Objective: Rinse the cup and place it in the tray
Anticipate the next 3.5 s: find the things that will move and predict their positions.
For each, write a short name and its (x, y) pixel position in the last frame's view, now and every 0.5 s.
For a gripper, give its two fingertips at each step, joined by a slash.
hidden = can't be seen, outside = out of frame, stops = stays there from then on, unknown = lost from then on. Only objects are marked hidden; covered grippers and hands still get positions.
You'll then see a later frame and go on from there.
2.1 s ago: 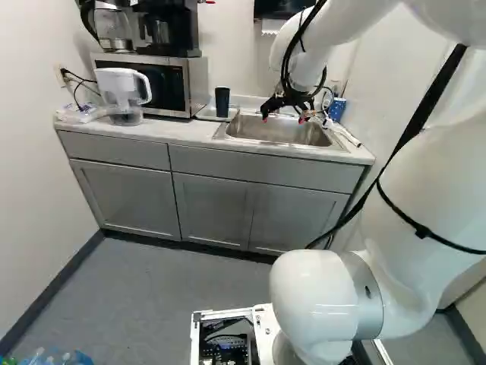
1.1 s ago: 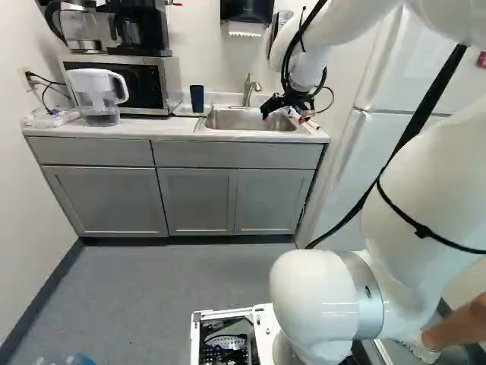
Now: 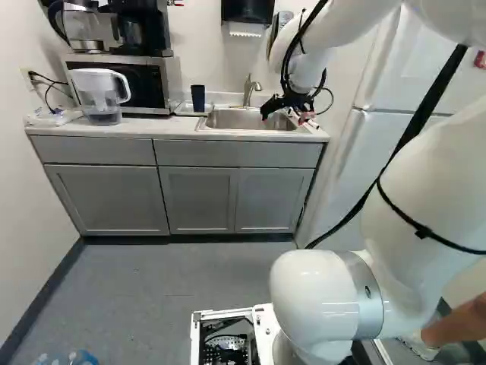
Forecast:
black two-finger gripper with red tips: (264, 122)/(300, 124) (263, 125)/(298, 128) (260, 132)/(295, 138) (255, 140)/(292, 155) (250, 149)/(288, 174) (248, 156)/(287, 189) (248, 162)/(286, 200) (248, 167)/(285, 211)

